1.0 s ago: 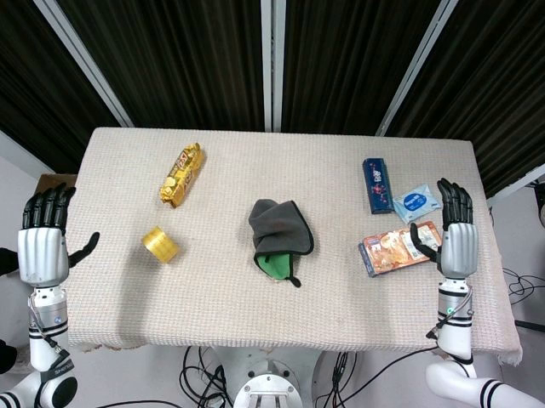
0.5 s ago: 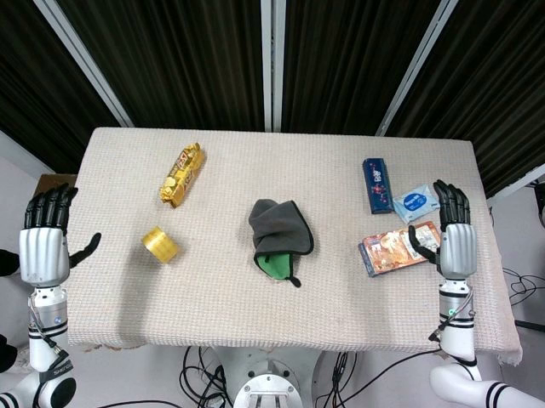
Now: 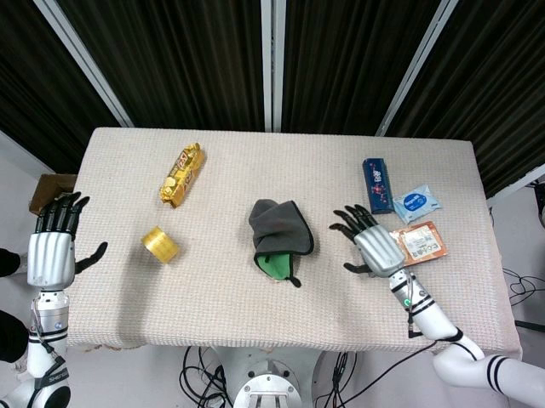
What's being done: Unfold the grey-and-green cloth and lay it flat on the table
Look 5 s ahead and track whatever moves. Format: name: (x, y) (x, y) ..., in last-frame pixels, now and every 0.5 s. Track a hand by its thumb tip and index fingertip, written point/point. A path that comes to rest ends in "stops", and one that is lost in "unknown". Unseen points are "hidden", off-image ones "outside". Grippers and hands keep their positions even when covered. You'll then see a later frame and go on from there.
grey-and-green cloth: (280, 237) (279, 237) (277, 234) (279, 228) (282, 205) (274, 183) (261, 183) (243, 184) (243, 184) (246, 188) (251, 187)
left robot hand: (105, 244)/(88, 198) (101, 247)/(83, 202) (112, 247)/(96, 204) (143, 242)/(134, 207) (201, 234)/(197, 204) (217, 231)/(214, 203) (212, 239)/(207, 209) (221, 229)/(210, 202) (216, 221)/(210, 204) (208, 214)/(206, 204) (198, 202)/(196, 193)
right robot hand: (345, 265)/(330, 227) (312, 262)/(301, 239) (297, 232)/(292, 221) (285, 200)/(281, 189) (269, 162)/(265, 150) (263, 135)/(260, 121) (230, 154)/(227, 141) (219, 157)/(216, 146) (221, 159)/(219, 147) (244, 163)/(241, 151) (282, 163)/(279, 150)

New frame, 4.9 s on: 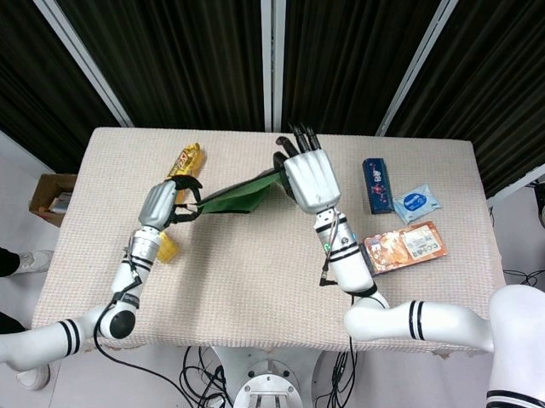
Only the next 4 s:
grey-and-green cloth: (251, 192) (252, 166) (253, 206) (245, 232) (251, 245) (251, 251) (251, 257) stops
yellow tape roll: (159, 244) (159, 244) (159, 244) (159, 244) (159, 244) (159, 244) (159, 243) (155, 238) (149, 229)
left robot hand: (201, 211)/(199, 203) (186, 166)/(185, 155) (188, 222)/(188, 211) (186, 270)/(188, 259) (194, 287)/(196, 277) (193, 292)/(198, 283) (184, 300)/(197, 274) (169, 295)/(185, 257) (156, 281)/(168, 241)
right robot hand: (279, 169)/(277, 156) (292, 136)/(290, 126) (297, 192)/(290, 183) (300, 246)/(294, 239) (307, 271)/(301, 260) (300, 289)/(293, 278) (312, 305)/(286, 283) (329, 294)/(297, 262) (344, 263)/(318, 227)

